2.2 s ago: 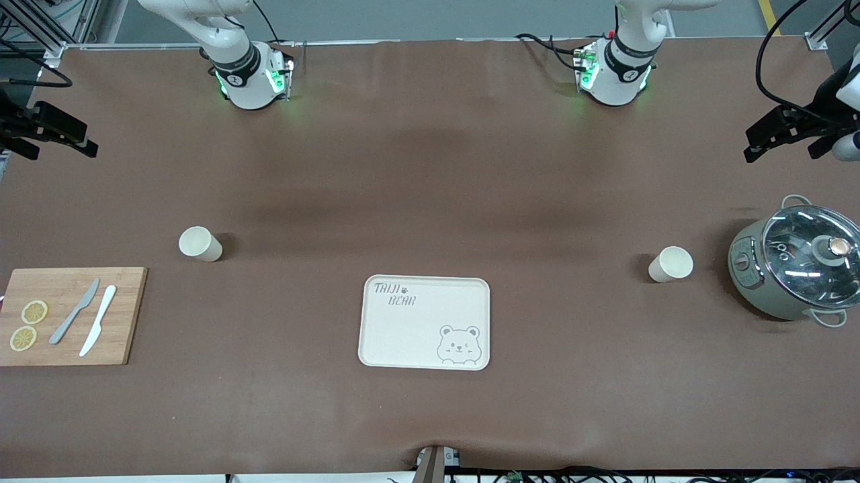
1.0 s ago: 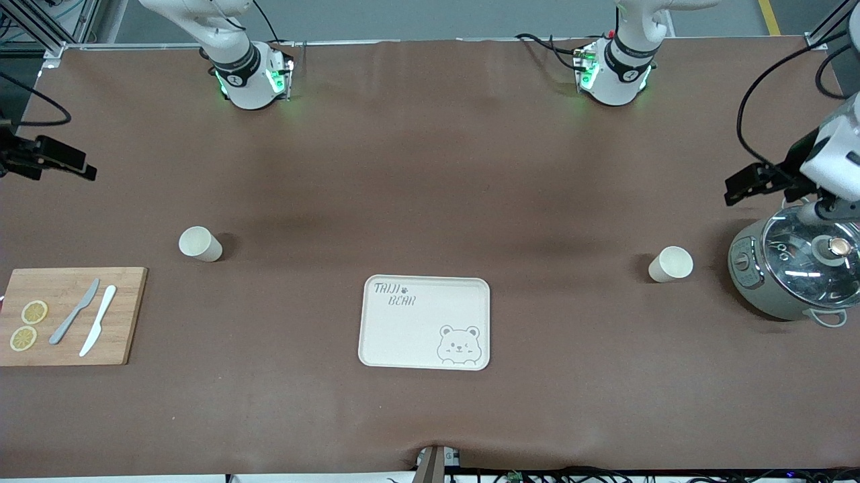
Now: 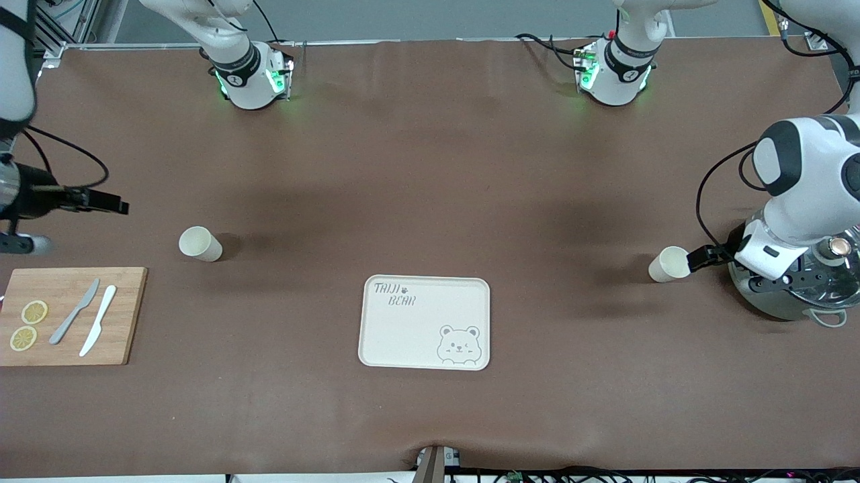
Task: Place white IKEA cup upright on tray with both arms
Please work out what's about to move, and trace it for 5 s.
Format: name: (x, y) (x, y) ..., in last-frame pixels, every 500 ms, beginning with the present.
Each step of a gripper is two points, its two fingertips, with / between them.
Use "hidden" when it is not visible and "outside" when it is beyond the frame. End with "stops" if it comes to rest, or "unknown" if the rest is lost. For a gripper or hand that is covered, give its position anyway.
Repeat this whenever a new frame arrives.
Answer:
white cup: (200, 244) (200, 244) (200, 244) (200, 244) (200, 244) (207, 247) (266, 255) (346, 261) (386, 274) (386, 293) (380, 293)
white cup: (671, 264) (671, 264) (671, 264) (671, 264) (671, 264) (670, 264) (661, 266) (636, 277) (587, 294) (517, 315) (479, 309)
robot's left gripper: (692, 269)/(733, 263) (692, 277)/(732, 271) (684, 271)/(720, 264) (683, 256)/(715, 252) (677, 256)/(701, 254) (674, 259)/(683, 258) (674, 266)/(675, 266) (662, 271)/(664, 271) (585, 292)/(586, 291) (524, 309)/(526, 308) (484, 302)/(485, 301)
robot's right gripper: (83, 207)/(127, 210) (133, 228)/(171, 231) (149, 234)/(184, 235) (160, 240)/(185, 241) (182, 246)/(187, 246) (188, 249)/(190, 249) (249, 253)/(251, 254) (344, 254)/(345, 254) (383, 274)/(384, 274) (375, 287)/(375, 288) (358, 292)/(373, 300)

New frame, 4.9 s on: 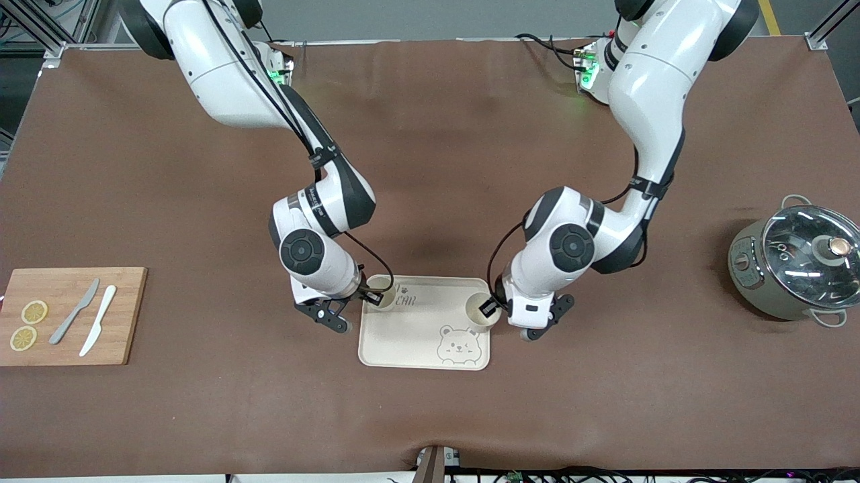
robot's left gripper: (489, 305)/(490, 304) (476, 297)/(478, 296) (475, 317)/(491, 301) (534, 332)/(560, 301) (644, 301)/(683, 278) (742, 230)/(793, 212) (797, 186)/(859, 178) (797, 177)/outside (776, 168)/(840, 165) (738, 146)/(800, 144) (746, 134)/(808, 131)
robot's right gripper: (361, 292)/(370, 297) (343, 280)/(376, 296) (300, 253)/(338, 273) (248, 229)/(290, 247) (166, 216)/(213, 226) (83, 208)/(134, 209) (62, 177)/(117, 178) (50, 179)/(105, 179) stops

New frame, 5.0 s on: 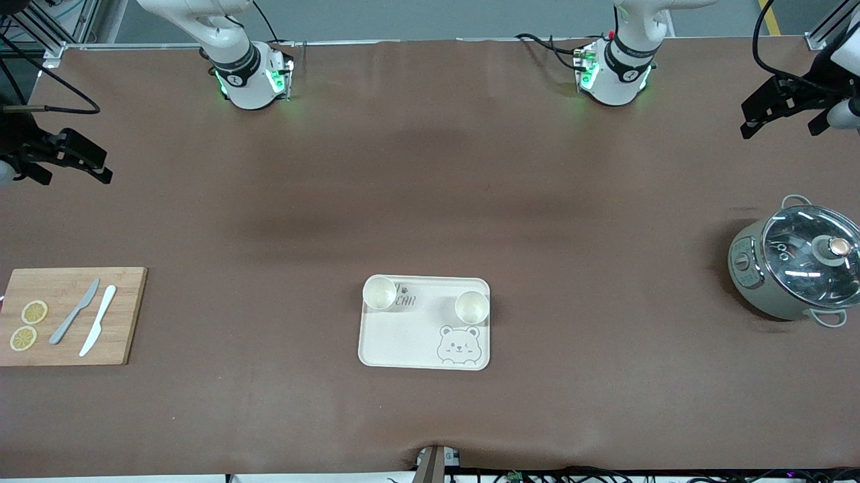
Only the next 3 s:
robot's left gripper: (746, 134)/(808, 131) (737, 149)/(797, 146) (743, 146)/(804, 143) (752, 146)/(813, 142) (753, 146)/(814, 142) (745, 146)/(804, 143) (747, 147)/(806, 144)

